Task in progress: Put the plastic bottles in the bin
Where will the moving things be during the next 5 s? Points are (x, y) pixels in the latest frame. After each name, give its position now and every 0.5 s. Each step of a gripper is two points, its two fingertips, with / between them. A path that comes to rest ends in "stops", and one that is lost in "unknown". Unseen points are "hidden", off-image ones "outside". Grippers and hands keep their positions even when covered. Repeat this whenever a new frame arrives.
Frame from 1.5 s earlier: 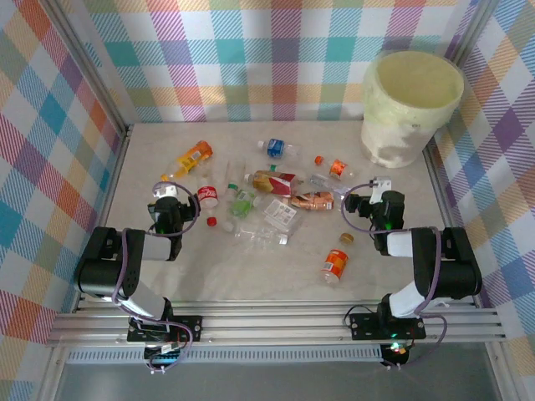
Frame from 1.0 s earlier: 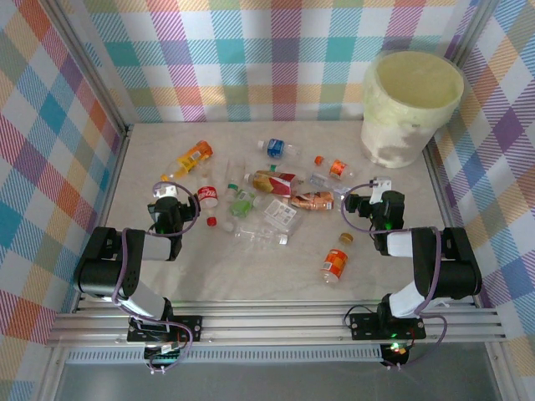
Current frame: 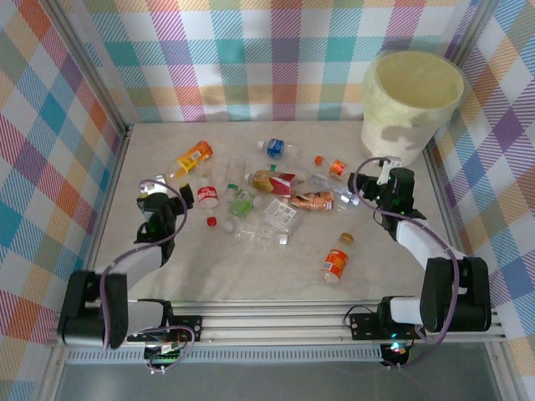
orange-label bottle with gold cap: (337, 259) (337, 259) (337, 259) (337, 259) (342, 263) (342, 209) (341, 140) (374, 89) (393, 82) (399, 82) (395, 84)
robot's left gripper: (152, 193)/(182, 186) (150, 198)/(174, 180) (174, 214)/(192, 193) (184, 214)/(200, 193) (201, 211)/(218, 192) (230, 192)/(252, 181) (238, 181)/(260, 171) (222, 192)/(245, 180) (214, 199)/(238, 185) (213, 204)/(237, 188) (215, 206)/(239, 190)
robot's right gripper: (355, 175)/(382, 179) (348, 201)/(366, 222) (331, 244)/(354, 266) (324, 254)/(347, 274) (329, 262)/(346, 275) (323, 225)/(335, 235) (328, 140)/(342, 146) (369, 72)/(385, 79) (394, 65)/(409, 74) (386, 77)/(400, 84) (374, 80)/(391, 87)

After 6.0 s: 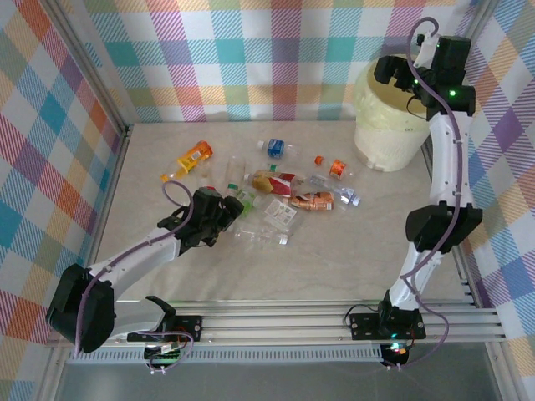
clear unlabelled bottle with white cap: (260, 236) (260, 236) (261, 236) (256, 232) (255, 214) (275, 183) (286, 174) (293, 171) (300, 167) (313, 152) (347, 100)
robot's left gripper: (220, 230)/(238, 209) (239, 239)/(250, 215) (247, 237)/(254, 220) (241, 231)/(248, 217) (241, 200)/(254, 192) (266, 167)/(279, 166) (281, 161)/(291, 162) (283, 161)/(293, 162) (271, 157)/(291, 156) (221, 160)/(249, 153) (190, 190)/(220, 177)
robot's right gripper: (381, 66)/(410, 73) (371, 100)/(397, 107) (366, 116)/(388, 125) (355, 125)/(375, 133) (306, 163)/(325, 155) (290, 186)/(301, 171) (279, 195)/(285, 180) (281, 191)/(286, 182) (285, 185)/(292, 176) (301, 163)/(313, 157) (332, 104)/(347, 104)

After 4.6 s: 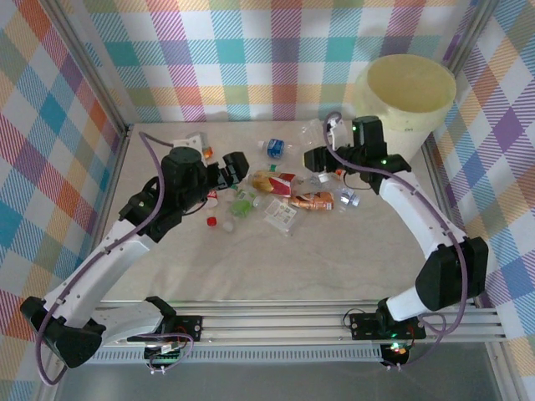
clear unlabelled bottle with white cap: (316, 149) (354, 88) (383, 76) (397, 82) hidden hidden hidden hidden hidden hidden hidden
robot's left gripper: (212, 167)/(241, 158) (188, 191)/(217, 177) (186, 198)/(214, 183) (187, 211)/(213, 193) (188, 213)/(214, 195) (187, 215)/(213, 197) (186, 216)/(211, 198) (189, 215)/(216, 201) (195, 218)/(220, 210) (201, 213)/(222, 207) (202, 214)/(215, 210)
robot's right gripper: (305, 156)/(318, 152) (341, 92)/(356, 92) (373, 67)/(389, 71) (394, 81)/(409, 87) (394, 91)/(412, 98) (391, 85)/(417, 93) (387, 71)/(417, 79) (352, 103)/(380, 105) (317, 142)/(340, 139) (320, 144)/(344, 143) (320, 147)/(344, 145)

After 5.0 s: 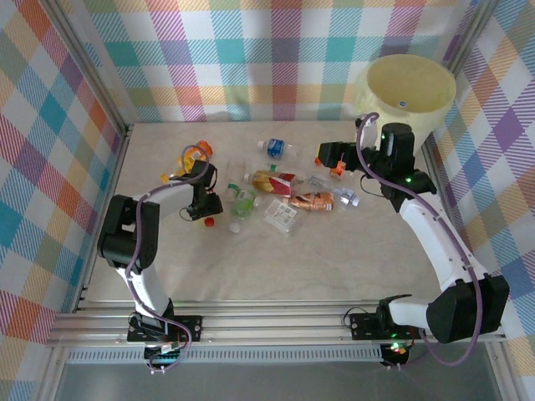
cola bottle with red label and cap: (202, 191) (200, 180) (232, 166) (273, 158) (295, 163) (299, 165) (300, 164) (311, 154) (339, 129) (378, 84) (396, 66)
robot's left gripper: (202, 214)/(215, 210) (199, 207)/(212, 203) (233, 194)/(246, 194) (275, 183)/(285, 185) (295, 189)/(303, 193) (299, 192)/(306, 196) (298, 192)/(306, 196) (283, 190)/(303, 198) (227, 183)/(256, 183) (197, 194)/(228, 187) (191, 201)/(221, 191)
robot's right gripper: (320, 147)/(344, 145) (320, 148)/(344, 148) (313, 152)/(334, 153) (299, 157)/(313, 160) (294, 146)/(304, 150) (292, 144)/(299, 146) (295, 145)/(297, 145) (303, 139)/(308, 140) (336, 107)/(345, 108) (382, 61)/(393, 64) (412, 31)/(422, 36)

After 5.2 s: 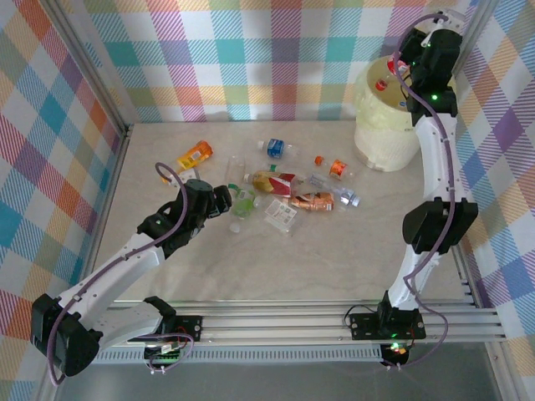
cola bottle with red label and cap: (404, 58) (395, 80) (394, 92) hidden hidden hidden hidden hidden hidden hidden hidden
robot's left gripper: (190, 201)/(220, 191) (187, 206)/(217, 195) (188, 208)/(217, 197) (189, 208)/(218, 197) (189, 209)/(218, 198) (194, 211)/(222, 200) (205, 205)/(232, 193) (207, 203)/(232, 190) (207, 204)/(232, 190) (207, 205)/(231, 190) (212, 203)/(236, 190)
robot's right gripper: (414, 30)/(425, 35) (395, 59)/(407, 60) (382, 82)/(394, 82) (376, 82)/(398, 84) (371, 71)/(400, 75) (365, 79)/(393, 84) (318, 154)/(343, 150) (318, 179)/(341, 171) (320, 182)/(338, 171) (315, 191)/(329, 180) (316, 195)/(327, 186)

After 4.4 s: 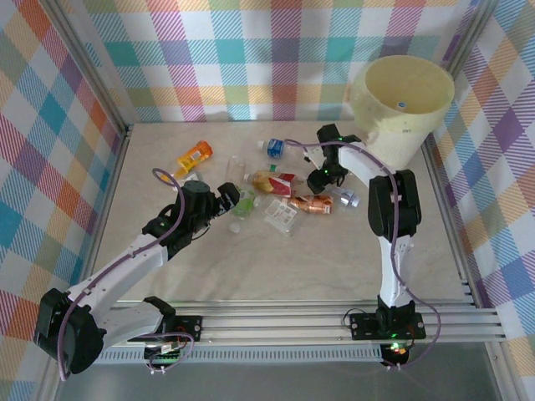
clear bottle with pale blue label: (332, 190) (335, 195) (339, 200) (334, 179) (345, 145) (366, 102) (379, 77) hidden hidden hidden hidden
robot's left gripper: (207, 204)/(231, 190) (210, 204)/(234, 190) (220, 204)/(243, 193) (231, 198)/(253, 189) (246, 196)/(267, 188) (247, 195)/(268, 187) (245, 195)/(267, 186) (245, 195)/(267, 186) (243, 197)/(265, 188) (240, 198)/(263, 189) (233, 201)/(257, 191)
robot's right gripper: (316, 189)/(330, 178) (315, 195)/(327, 186) (323, 193)/(333, 187) (318, 162)/(330, 159) (324, 128)/(336, 126) (356, 84)/(369, 84) (403, 44)/(416, 48) (416, 55)/(428, 60) (429, 63)/(442, 68) (426, 68)/(449, 77) (401, 71)/(434, 80)

